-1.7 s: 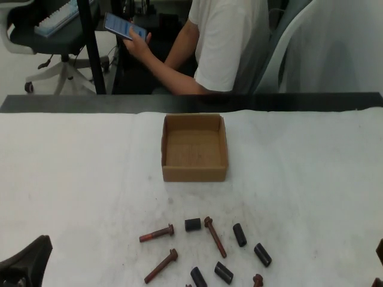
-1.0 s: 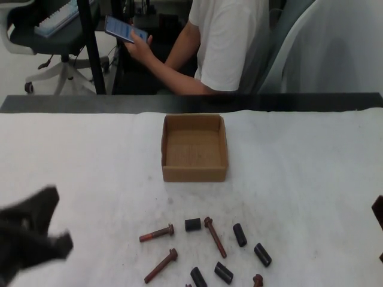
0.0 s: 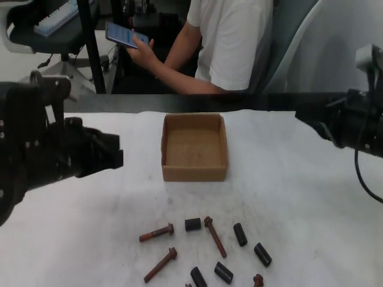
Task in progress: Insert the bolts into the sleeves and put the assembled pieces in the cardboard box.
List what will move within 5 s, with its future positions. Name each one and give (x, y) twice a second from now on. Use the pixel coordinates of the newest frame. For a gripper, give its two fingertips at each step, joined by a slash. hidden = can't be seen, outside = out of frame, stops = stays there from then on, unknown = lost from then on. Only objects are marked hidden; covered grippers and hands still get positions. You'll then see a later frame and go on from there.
left gripper: (117, 141)/(121, 158) (124, 144)/(126, 160) (131, 147)/(130, 161) (144, 174)/(139, 187) (162, 217)/(150, 229) (157, 245)/(142, 261) (160, 231)/(145, 251) (158, 233)/(142, 253) (155, 240)/(139, 259) (159, 244)/(143, 264) (164, 245)/(149, 266)
right gripper: (297, 111)/(298, 116) (277, 100)/(279, 107) (258, 90)/(260, 97) (241, 119)/(244, 126) (226, 175)/(230, 181) (229, 179)/(232, 187) (229, 175)/(232, 183) (230, 167)/(233, 175) (232, 160)/(235, 169) stops

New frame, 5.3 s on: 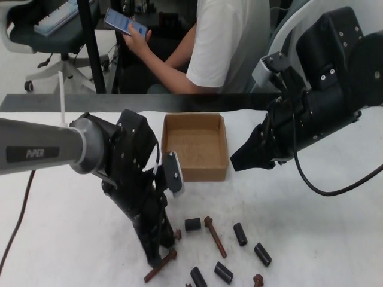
rusty bolt: (165, 239) (168, 151) (163, 154) (159, 157) (159, 159) (160, 162) (160, 162) (160, 162) (160, 162) (160, 158) (160, 153)
black sleeve: (263, 255) (263, 255) (263, 255) (263, 255) (263, 255) (263, 255) (261, 256) (259, 257) (253, 217) (257, 207) (263, 212)
left gripper: (169, 244)/(156, 264) (174, 152)/(166, 177) (169, 155)/(161, 177) (165, 158)/(158, 178) (165, 160)/(158, 179) (166, 162)/(157, 181) (166, 163)/(157, 181) (166, 163)/(157, 181) (166, 162)/(158, 180) (166, 158)/(159, 176) (167, 153)/(159, 172)
right gripper: (232, 160)/(235, 169) (242, 161)/(247, 170) (256, 210)/(261, 218) (267, 249)/(272, 258) (265, 251)/(269, 261) (262, 254)/(267, 265) (259, 254)/(263, 266) (255, 254)/(258, 266) (249, 212)/(250, 222) (253, 203)/(254, 212) (259, 207)/(260, 218)

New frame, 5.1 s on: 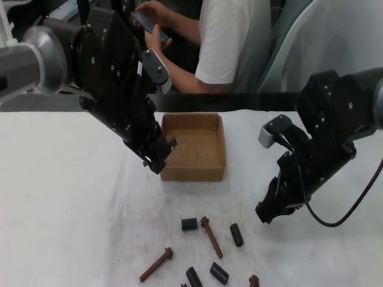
black sleeve: (264, 213) (256, 225) (252, 237) (253, 243) (253, 243) (252, 243) (252, 242) (251, 240) stops
right gripper: (260, 208)/(262, 219) (252, 221)/(254, 232) (248, 230)/(250, 241) (251, 233)/(253, 243) (254, 238)/(257, 249) (253, 238)/(256, 249) (253, 244)/(256, 257) (251, 238)/(254, 249) (252, 239)/(255, 251) (250, 237)/(254, 248) (250, 242)/(253, 254)

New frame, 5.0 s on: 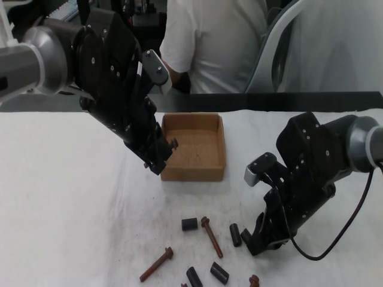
rusty bolt: (161, 154) (161, 153) (179, 122) (198, 61) (190, 35) (188, 34) (183, 52) (183, 54) (181, 40) (180, 27) (185, 34)
black sleeve: (248, 240) (243, 217) (226, 182) (210, 174) (198, 149) (184, 119) (182, 110) (181, 86) (185, 100) (189, 113) (191, 110)
left gripper: (168, 154)/(159, 173) (169, 153)/(160, 172) (185, 118)/(180, 132) (202, 50)/(204, 56) (191, 24)/(195, 26) (190, 22)/(194, 23) (185, 43)/(188, 45) (185, 44)/(189, 46) (183, 29)/(186, 31) (181, 15)/(184, 17) (186, 23)/(189, 25)
right gripper: (250, 242)/(253, 254) (245, 219)/(246, 229) (229, 185)/(228, 193) (213, 177)/(212, 185) (200, 152)/(199, 160) (186, 126)/(185, 132) (184, 117)/(183, 123) (183, 93)/(181, 97) (187, 106)/(183, 111) (190, 120)/(186, 124) (193, 117)/(189, 121)

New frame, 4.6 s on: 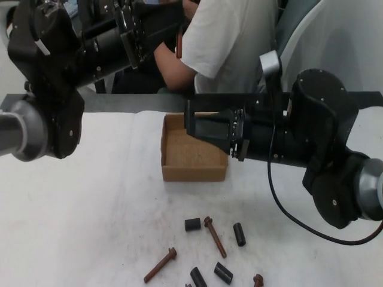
rusty bolt: (180, 24) (186, 37) (192, 50) (196, 56) (196, 56) (196, 64) (196, 68) (196, 69) (196, 71) (196, 75) (196, 80)
black sleeve: (190, 115) (191, 109) (193, 102) (194, 95) (196, 87) (197, 82) (197, 82) stops
left gripper: (181, 12)/(184, 14) (187, 26)/(191, 28) (194, 40)/(198, 42) (197, 45)/(201, 48) (196, 45)/(200, 48) (197, 49)/(201, 52) (196, 47)/(201, 51) (195, 47)/(201, 51) (195, 47)/(200, 51) stops
right gripper: (191, 123)/(187, 127) (193, 116)/(189, 120) (196, 109)/(192, 113) (198, 102)/(195, 106) (200, 96)/(197, 99) (201, 91)/(197, 94) (201, 92)/(197, 95) (201, 92)/(197, 95) (200, 93)/(197, 96) (200, 95)/(197, 98) (200, 97)/(197, 100)

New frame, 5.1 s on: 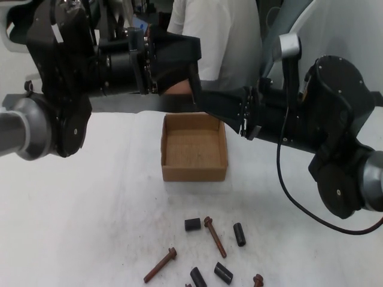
rusty bolt: (196, 81) (200, 91) (199, 108) (212, 132) (212, 135) (215, 147) (213, 141) (211, 135) (210, 141) (208, 143) (206, 145)
black sleeve: (196, 85) (197, 84) (196, 101) (209, 126) (210, 130) (212, 143) (210, 137) (208, 132) (207, 138) (205, 140) (204, 144)
left gripper: (192, 47)/(200, 50) (181, 50)/(191, 54) (152, 64)/(161, 72) (147, 67)/(155, 75) (154, 66)/(163, 73) (166, 71)/(176, 78) (168, 71)/(178, 78) (169, 71)/(179, 78) (169, 71)/(179, 78) (169, 67)/(178, 74) (168, 62)/(178, 69)
right gripper: (200, 97)/(197, 100) (201, 91)/(199, 94) (201, 108)/(199, 112) (214, 129)/(212, 134) (213, 132)/(211, 136) (215, 143)/(213, 148) (212, 137)/(211, 142) (209, 131)/(207, 136) (209, 137)/(206, 142) (209, 137)/(204, 143) (210, 128)/(203, 139)

